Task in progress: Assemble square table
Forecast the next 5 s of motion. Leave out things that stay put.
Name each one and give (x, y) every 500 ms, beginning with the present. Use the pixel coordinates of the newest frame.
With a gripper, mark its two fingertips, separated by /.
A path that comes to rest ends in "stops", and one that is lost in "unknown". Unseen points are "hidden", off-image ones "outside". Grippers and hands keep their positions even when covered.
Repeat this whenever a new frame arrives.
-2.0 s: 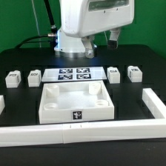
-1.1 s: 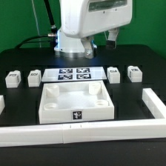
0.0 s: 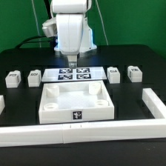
white square tabletop: (75, 101) (75, 101) (75, 101) (71, 101) (75, 102) (102, 105) (118, 108) stops
gripper: (74, 67)/(75, 59) (69, 89)/(71, 80) (71, 93)/(73, 86) (72, 90)/(72, 89) (72, 90)/(73, 89) (102, 94)/(102, 93) (109, 96)/(109, 95) (110, 99)/(108, 93) (110, 102)/(107, 90) (110, 99)/(109, 88) (120, 75)/(130, 66)

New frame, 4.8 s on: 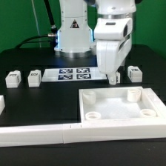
white table leg: (135, 74) (135, 74) (135, 74) (135, 74) (135, 74) (135, 74) (135, 74) (137, 73) (138, 73) (135, 57) (134, 46)
gripper: (114, 84)/(118, 74) (129, 70)/(143, 63) (128, 70)/(149, 65) (132, 69)/(154, 66) (128, 71)/(149, 69) (126, 70)/(147, 69) (129, 72)/(149, 71) (132, 73)/(149, 72) (136, 73)/(145, 72) (131, 60)/(141, 59) (131, 44)/(141, 43)

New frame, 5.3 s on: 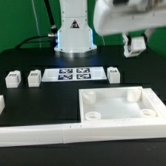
white table leg: (134, 47) (136, 39) (143, 49) (149, 58) (151, 72) (150, 89) (150, 90) (149, 92) (151, 97) (151, 98) (151, 98)
gripper: (130, 43)/(142, 41) (130, 31)/(143, 29) (140, 42)/(154, 39) (144, 46)/(158, 44) (145, 67)/(159, 65) (141, 82)/(155, 79) (141, 78)/(155, 75) (142, 81)/(155, 78) (143, 87)/(156, 84) (138, 88)/(161, 84) (134, 89)/(164, 84)

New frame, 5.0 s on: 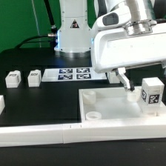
gripper: (134, 89)/(164, 84) (138, 86)/outside (138, 94)/outside (135, 91)/(165, 82) (143, 92)/(164, 86) (145, 90)/(161, 89) (141, 88)/(154, 91) (142, 87)/(153, 91) (135, 88)/outside (136, 92)/outside (142, 92)/(164, 89)

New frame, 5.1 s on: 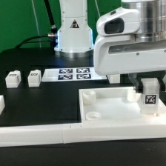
gripper: (143, 91)/(160, 90) (140, 90)/(154, 93) (143, 87)/(150, 93) (135, 85)/(165, 92) (133, 91)/outside (139, 91)/(161, 90) (143, 90)/(158, 92) (146, 88)/(154, 94) (146, 86)/(158, 93) (140, 86)/outside (138, 92)/outside

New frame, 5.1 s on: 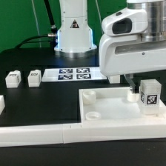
gripper: (138, 92)/outside (145, 91)/(161, 90) (143, 90)/(154, 94) (143, 89)/(154, 94) (138, 89)/outside (136, 96)/outside (144, 95)/(160, 94) (142, 94)/(156, 96) (142, 93)/(151, 97) (150, 91)/(150, 97) (146, 91)/(162, 100)

